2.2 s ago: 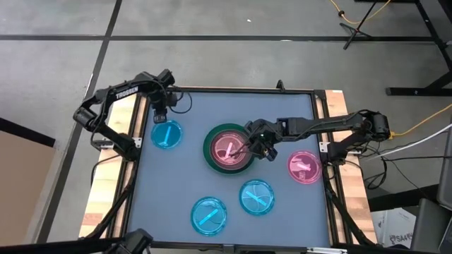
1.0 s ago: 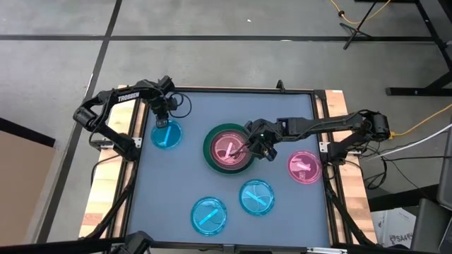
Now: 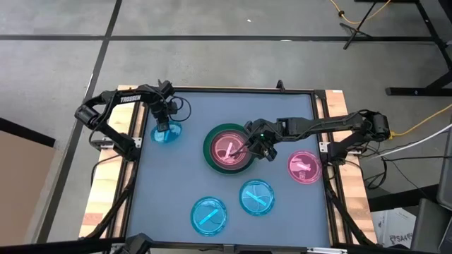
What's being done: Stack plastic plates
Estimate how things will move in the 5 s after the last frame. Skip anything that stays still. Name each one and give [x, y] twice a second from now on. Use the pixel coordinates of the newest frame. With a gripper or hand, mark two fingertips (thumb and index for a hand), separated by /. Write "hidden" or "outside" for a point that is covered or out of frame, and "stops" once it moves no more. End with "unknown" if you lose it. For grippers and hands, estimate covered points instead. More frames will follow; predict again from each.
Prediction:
translucent blue plate: [166, 131] [167, 135] [170, 138] [174, 142] [181, 144] [186, 147] [203, 148] [224, 148] [232, 140] [230, 145] [229, 147]
robot's left gripper: [166, 122]/[166, 124] [167, 124]/[167, 125] [168, 126]/[168, 126] [171, 128]/[171, 128] [181, 128]/[181, 128] [186, 130]/[186, 130] [195, 135]/[195, 135] [214, 134]/[214, 134] [218, 129]/[218, 129] [217, 134]/[217, 134] [216, 135]/[216, 135]
robot's right gripper: [247, 147]/[246, 145] [247, 147]/[246, 145] [247, 147]/[246, 145] [247, 147]/[246, 145] [247, 147]/[246, 145] [249, 146]/[248, 144] [258, 143]/[256, 142] stops

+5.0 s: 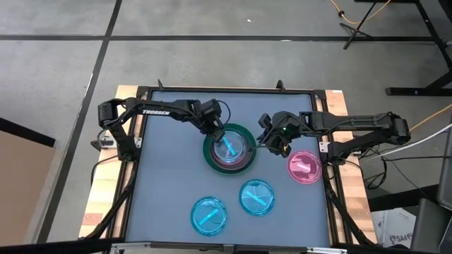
robot's left gripper: [216, 135]/[216, 135] [217, 136]/[217, 136] [217, 136]/[217, 136] [215, 135]/[218, 137] [216, 132]/[218, 135] [217, 135]/[218, 139] [217, 139]/[218, 143] [217, 143]/[218, 147] stops
robot's right gripper: [259, 142]/[257, 140] [259, 142]/[257, 140] [259, 142]/[257, 140] [259, 142]/[257, 140] [259, 145]/[257, 143] [260, 152]/[257, 146] [266, 174]/[262, 167] [266, 178]/[263, 171] [264, 177]/[261, 170] [260, 182]/[259, 175] [261, 185]/[260, 179]

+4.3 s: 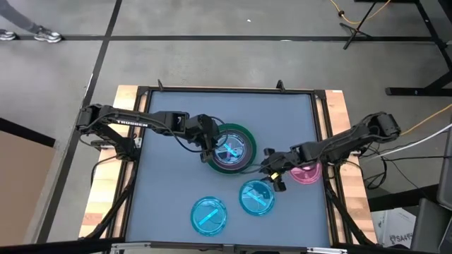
translucent blue plate: [256, 197] [258, 197] [259, 197] [261, 197] [252, 196] [243, 192] [239, 176] [234, 160] [232, 150] stops
passerby's hand: outside outside outside outside outside outside outside outside [339, 17]/[337, 23] [386, 46]/[389, 54] [415, 64]/[421, 73]
robot's right gripper: [261, 180]/[259, 173] [261, 184]/[259, 177] [261, 184]/[260, 179] [261, 182]/[260, 181] [252, 183]/[252, 182] [239, 173]/[239, 173] [236, 150]/[236, 150] [238, 133]/[238, 133] [237, 134]/[237, 134] stops

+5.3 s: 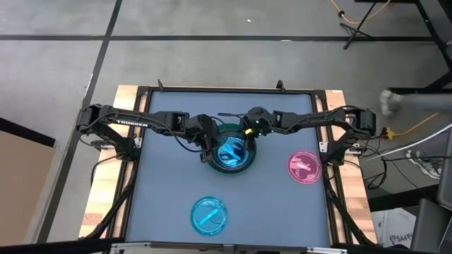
robot's left gripper: [218, 143]/[219, 147] [218, 150]/[218, 154] [216, 162]/[216, 167] [212, 175]/[213, 179] [208, 182]/[209, 186] [204, 191]/[206, 195] [202, 195]/[204, 198] stops

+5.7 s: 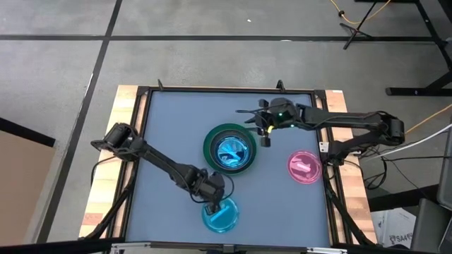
translucent blue plate: [220, 214] [228, 200] [236, 186] [237, 171] [235, 155] [232, 152] stops
robot's left gripper: [215, 195]/[215, 195] [222, 183]/[222, 183] [232, 169]/[232, 169] [236, 152]/[236, 152] [229, 142]/[229, 142] [223, 139]/[223, 139] [223, 139]/[223, 139] [223, 139]/[223, 139] [222, 136]/[224, 139] [222, 137]/[224, 139] [224, 131]/[226, 133]
robot's right gripper: [245, 128]/[245, 123] [254, 127]/[254, 122] [257, 129]/[256, 124] stops

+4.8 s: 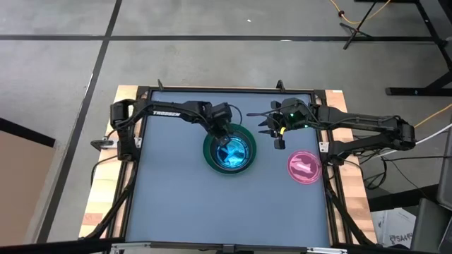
translucent pink plate: [304, 167] [304, 167] [304, 167] [304, 167] [304, 167] [304, 167] [304, 167] [304, 167] [304, 166] [299, 164] [290, 162]
robot's left gripper: [223, 135]/[224, 138] [223, 123]/[224, 126] [218, 126]/[219, 130] [217, 131]/[219, 135] [217, 131]/[219, 135] [217, 131]/[219, 135] [217, 131]/[219, 135] [217, 131]/[219, 135] [217, 131]/[219, 135] [217, 131]/[219, 135] [207, 127]/[208, 131]
robot's right gripper: [259, 131]/[259, 126] [259, 131]/[259, 126] [268, 138]/[267, 133] [285, 147]/[282, 143] [290, 152]/[287, 148] [292, 156]/[288, 153] [293, 156]/[290, 153] [292, 155]/[290, 153] [291, 154]/[291, 154] [288, 153]/[288, 153] [275, 146]/[275, 146]

